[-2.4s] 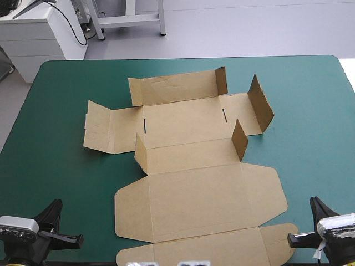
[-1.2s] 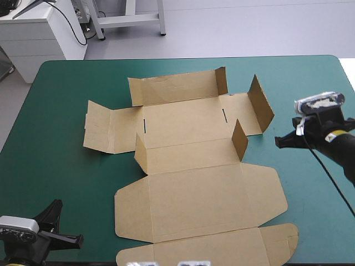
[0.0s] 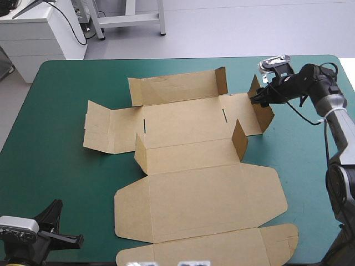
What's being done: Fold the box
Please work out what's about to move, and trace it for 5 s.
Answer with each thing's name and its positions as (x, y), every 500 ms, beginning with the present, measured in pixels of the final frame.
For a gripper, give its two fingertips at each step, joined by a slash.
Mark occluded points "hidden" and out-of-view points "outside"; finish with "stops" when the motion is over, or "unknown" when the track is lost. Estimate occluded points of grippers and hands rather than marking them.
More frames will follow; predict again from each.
brown cardboard box: (194, 174) (194, 174) (195, 174) (215, 172) (212, 171) (193, 164) (177, 164) (179, 171) stops
left gripper: (55, 200)/(60, 201) (55, 200)/(60, 201) (55, 200)/(60, 201) (55, 200)/(60, 201) (55, 200)/(60, 201) (55, 200)/(60, 201) (55, 200)/(60, 201) (55, 200)/(60, 201) (55, 200)/(60, 201) (54, 178)/(59, 179) (48, 154)/(57, 155)
right gripper: (258, 91)/(278, 93) (257, 101)/(272, 101) (260, 101)/(263, 100) (243, 93)/(245, 90) (212, 93)/(213, 91) (170, 94)/(171, 91) (148, 98)/(149, 95) (148, 104)/(149, 101) (153, 102)/(157, 89) (170, 100)/(180, 90) (201, 109)/(216, 100)

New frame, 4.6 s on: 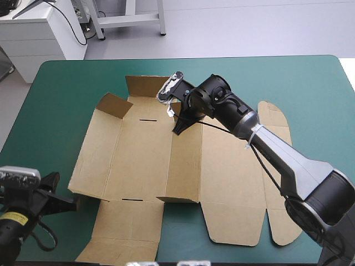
brown cardboard box: (180, 170) (180, 170) (180, 170) (180, 170) (180, 170) (180, 170) (181, 170) (181, 170) (175, 177) (176, 177) (183, 178)
left gripper: (53, 173)/(58, 173) (47, 152)/(58, 153) (46, 146)/(63, 147) (57, 152)/(69, 151) (66, 156)/(77, 154) (79, 161)/(93, 155) (92, 167)/(109, 165) (97, 170)/(102, 170) (103, 126)/(106, 127) (139, 106)/(140, 108) (162, 97)/(162, 100)
right gripper: (174, 100)/(186, 90) (210, 111)/(225, 103) (253, 127)/(271, 120) (277, 159)/(293, 155) (290, 176)/(301, 173) (292, 176)/(297, 175) stops

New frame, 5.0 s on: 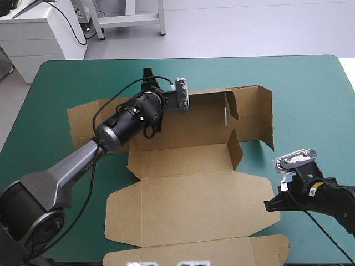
brown cardboard box: (183, 178) (187, 182) (187, 184) (187, 184) (187, 184) (185, 185) stops
left gripper: (163, 96)/(163, 99) (171, 105)/(171, 102) (169, 112)/(169, 110) (169, 112)/(169, 110) (169, 112)/(169, 110) (169, 112)/(169, 110) (169, 112)/(169, 110) (169, 112)/(169, 110) (169, 112)/(169, 110) (167, 112)/(167, 110) (164, 112)/(164, 110)
right gripper: (292, 177)/(297, 176) (293, 169)/(298, 168) (288, 121)/(292, 119) (276, 74)/(280, 73) (269, 102)/(273, 103) (257, 128)/(261, 129) (256, 150)/(260, 149) (243, 153)/(252, 149) (229, 154)/(245, 148) (225, 149)/(243, 143) (228, 139)/(245, 134)

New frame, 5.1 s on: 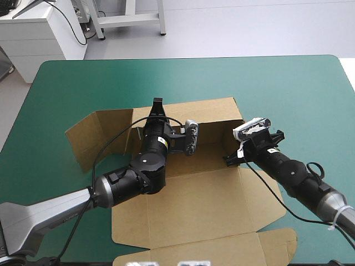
brown cardboard box: (184, 184) (185, 183) (185, 180) (185, 178) (185, 178) (184, 178) (185, 178) (194, 178) (202, 179) stops
left gripper: (164, 112)/(164, 110) (169, 122)/(170, 108) (172, 139)/(172, 118) (154, 133)/(153, 112) (97, 109)/(98, 96) (41, 111)/(45, 111) (44, 129)/(48, 128) (46, 126)/(50, 125) (48, 124)/(52, 122) stops
right gripper: (229, 137)/(246, 132) (232, 133)/(241, 130) (233, 130)/(237, 128) (231, 127)/(235, 126) (231, 127)/(235, 125) (229, 125)/(233, 124) (229, 123)/(233, 121) (235, 122)/(240, 121) (241, 121)/(246, 120) (233, 117)/(250, 114) (232, 126)/(253, 122)

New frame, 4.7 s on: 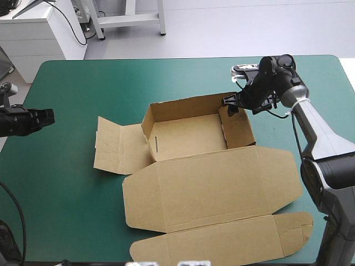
brown cardboard box: (204, 178) (204, 178) (204, 178) (212, 185) (213, 184) (212, 168) (195, 156) (189, 146) (212, 147) (216, 154) (216, 154)
left gripper: (50, 122)/(54, 121) (50, 122)/(54, 121) (50, 122)/(54, 121) (50, 122)/(54, 121) (55, 123)/(59, 122) (50, 120)/(54, 119) (84, 120)/(86, 118) (116, 126)/(117, 123) (146, 113)/(146, 110) (151, 109)/(152, 107) (152, 104)/(153, 101)
right gripper: (229, 115)/(251, 112) (234, 133)/(255, 128) (234, 132)/(253, 128) (241, 129)/(248, 127) (241, 123)/(246, 122) (248, 99)/(253, 98) (243, 91)/(248, 90) (240, 85)/(245, 84) (243, 84)/(247, 83) (246, 89)/(250, 88) (246, 90)/(250, 89)

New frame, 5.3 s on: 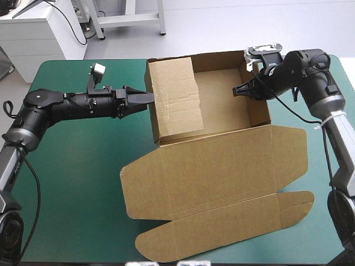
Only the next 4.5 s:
brown cardboard box: (215, 155) (216, 158) (218, 157) (215, 155) (214, 155) (216, 158) (215, 153) (213, 145) (204, 156) (195, 167)
left gripper: (153, 100)/(154, 98) (147, 96)/(148, 93) (155, 104)/(157, 101) (159, 108)/(161, 106) (152, 107)/(155, 105) (144, 106)/(147, 105) (135, 105)/(138, 105) (126, 105)/(129, 105) (134, 111)/(138, 112) (144, 118)/(147, 119)
right gripper: (246, 90)/(250, 89) (244, 92)/(248, 91) (243, 91)/(248, 90) (239, 88)/(243, 87) (233, 87)/(238, 85) (229, 86)/(233, 84) (229, 82)/(234, 80) (231, 77)/(236, 75) (233, 96)/(237, 95) (235, 115)/(239, 115)

